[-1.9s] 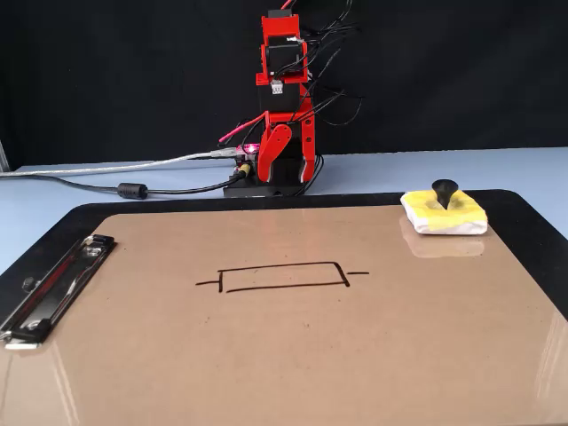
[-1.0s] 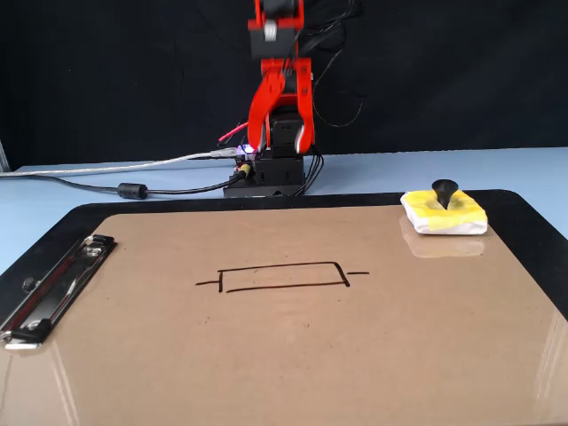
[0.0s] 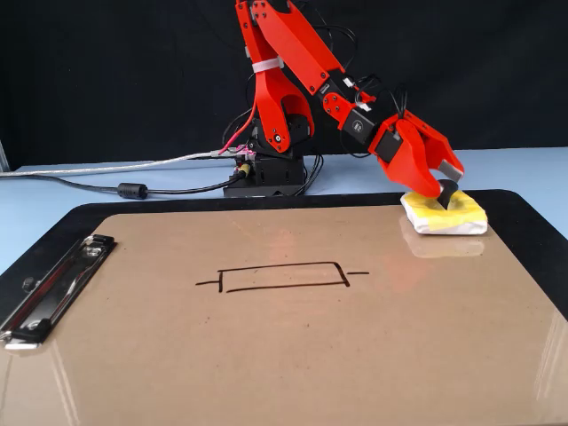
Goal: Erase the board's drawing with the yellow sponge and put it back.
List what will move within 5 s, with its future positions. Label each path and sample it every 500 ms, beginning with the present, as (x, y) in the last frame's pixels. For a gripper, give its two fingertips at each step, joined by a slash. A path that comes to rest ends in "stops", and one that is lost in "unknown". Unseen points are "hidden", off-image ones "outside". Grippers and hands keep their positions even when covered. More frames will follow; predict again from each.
yellow sponge with black knob: (445, 211) (445, 209) (425, 185) (322, 174) (283, 194) (265, 221) (248, 248) (245, 248) (217, 278) (262, 238) (260, 248)
red robot gripper: (438, 194)/(461, 176) (450, 204)/(465, 189) (435, 184)/(450, 170) (319, 181)/(339, 176) (273, 201)/(294, 200) (250, 225)/(271, 225) (227, 250)/(248, 251) (223, 248)/(242, 249) (191, 276)/(211, 278) (244, 240)/(263, 240) (242, 248)/(262, 248)

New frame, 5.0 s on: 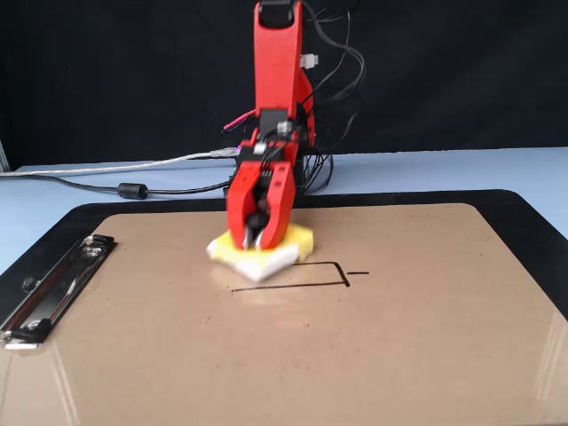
yellow sponge with black knob: (260, 248) (268, 247) (288, 252) (316, 263) (331, 258) (338, 242) (382, 266) (358, 275) (339, 275) (322, 247) (333, 237)
red robot gripper: (242, 248)/(262, 248) (252, 248)/(272, 248) (276, 255)/(297, 253) (310, 266)/(331, 263) (329, 261)/(349, 258) (338, 246)/(357, 243) (387, 271)/(407, 265) (356, 278)/(378, 274) (333, 278)/(356, 275) (316, 252)/(336, 250) (331, 244)/(349, 241)

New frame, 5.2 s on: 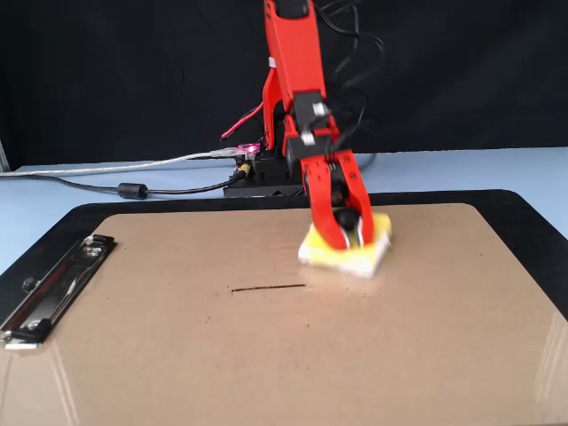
yellow sponge with black knob: (345, 242) (377, 265) (288, 250) (248, 281) (231, 271) (311, 268) (270, 265) (348, 222) (429, 202) (447, 210) (446, 212)
red robot gripper: (345, 248)/(364, 245) (382, 274)/(402, 270) (275, 258)/(296, 256) (227, 284)/(248, 285) (207, 274)/(227, 275) (302, 271)/(323, 269) (255, 268)/(276, 269) (346, 228)/(366, 222) (439, 210)/(456, 198) (462, 208)/(484, 190) (389, 194)/(420, 180)

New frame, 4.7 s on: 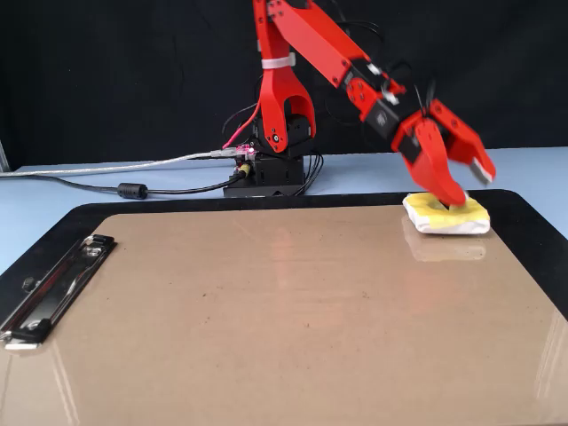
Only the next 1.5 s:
red robot gripper: (463, 203)/(490, 181) (340, 188)/(374, 179) (264, 180)/(303, 180) (260, 184)/(298, 185)

